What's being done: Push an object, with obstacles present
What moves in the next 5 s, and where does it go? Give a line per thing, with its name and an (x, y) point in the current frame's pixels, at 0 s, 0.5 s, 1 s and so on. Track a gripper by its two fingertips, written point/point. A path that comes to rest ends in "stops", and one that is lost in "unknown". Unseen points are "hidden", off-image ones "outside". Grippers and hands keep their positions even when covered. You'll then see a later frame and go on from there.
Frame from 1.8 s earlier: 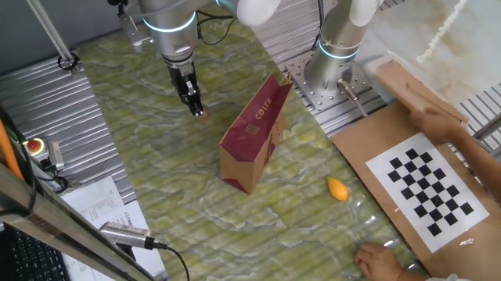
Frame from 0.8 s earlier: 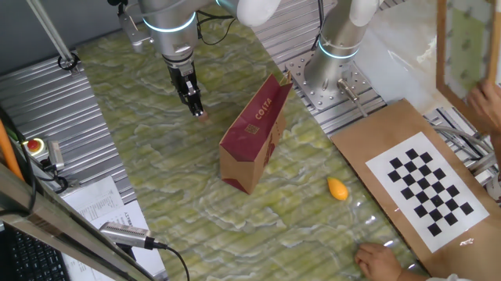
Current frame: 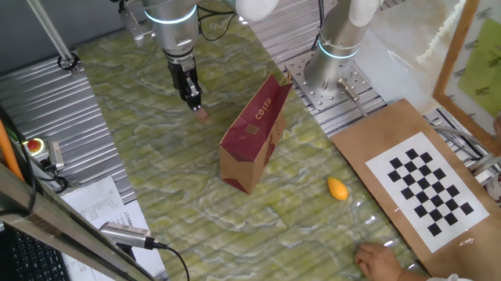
wooden picture frame: (487, 67) (482, 72) (493, 88) (497, 106) hidden hidden hidden hidden hidden hidden hidden
gripper: (195, 113)/(184, 97) (191, 109)/(188, 104) (189, 106)/(189, 106) stops

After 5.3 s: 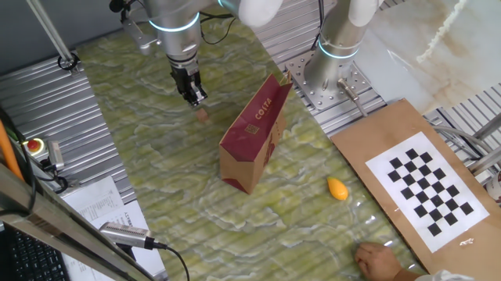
gripper: (193, 107)/(193, 107) (192, 108)/(192, 108) (192, 110)/(192, 110) (191, 111)/(191, 111) (190, 112)/(190, 112) (192, 110)/(192, 110) (196, 107)/(196, 107) (196, 107)/(196, 107) (199, 108)/(194, 106) (199, 108)/(198, 107) (203, 105)/(203, 105)

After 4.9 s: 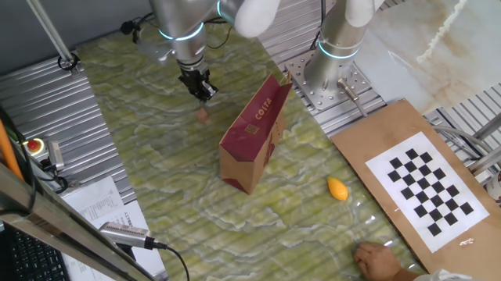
small wooden block: (202, 115) (202, 115) (202, 115) (202, 115) (202, 115) (202, 115) (199, 118) (193, 124) (189, 128) stops
gripper: (203, 105)/(203, 105) (203, 105)/(203, 105) (204, 105)/(204, 105) (205, 105)/(205, 105) (210, 107)/(210, 107) (208, 109)/(208, 109) (202, 112)/(202, 112) (200, 118)/(200, 118) (193, 123)/(193, 123) (189, 128)/(189, 128) (191, 122)/(191, 122)

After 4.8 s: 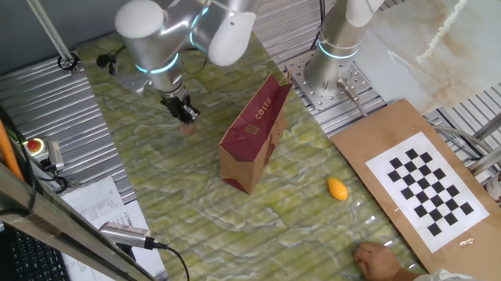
small wooden block: (188, 129) (188, 129) (188, 129) (186, 131) (182, 136) (176, 141) (172, 145) (172, 145) (172, 145) (171, 146) (169, 148)
gripper: (188, 126)/(188, 126) (199, 119)/(199, 119) (197, 122)/(197, 122) (190, 126)/(190, 126) (186, 132)/(186, 132) (180, 141)/(180, 141) (178, 140)/(178, 140) (178, 138)/(178, 138) (181, 136)/(181, 136) (180, 139)/(180, 139) (174, 145)/(174, 145)

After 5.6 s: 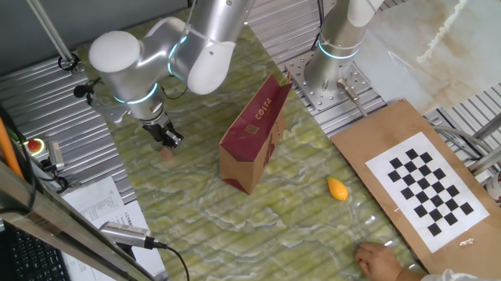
small wooden block: (166, 155) (166, 155) (166, 155) (167, 155) (171, 158) (176, 161) (180, 165) (183, 167) stops
gripper: (172, 149)/(172, 149) (169, 141)/(169, 141) (159, 145)/(159, 145) (158, 151)/(158, 151) (165, 155)/(165, 155) (169, 158)/(169, 158) (174, 163)/(174, 163) (174, 163)/(174, 163) (179, 153)/(179, 153) (188, 156)/(188, 156) (184, 163)/(184, 163)

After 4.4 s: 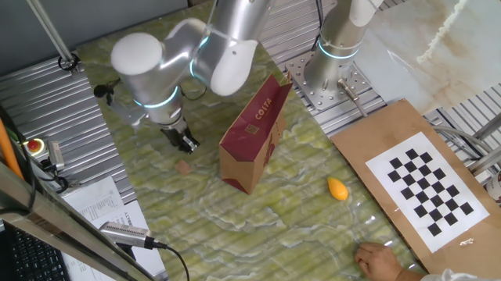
small wooden block: (183, 167) (182, 169) (176, 175) (174, 178) (174, 178) (176, 181) (181, 185) (185, 190) (194, 199) (202, 205) (205, 208)
gripper: (188, 154)/(188, 154) (186, 161)/(186, 161) (180, 171)/(180, 171) (178, 170)/(178, 170) (168, 168)/(168, 168) (174, 179)/(174, 179) (180, 182)/(180, 182) (179, 182)/(179, 182) (187, 194)/(187, 194) (198, 203)/(198, 203) (198, 203)/(198, 203)

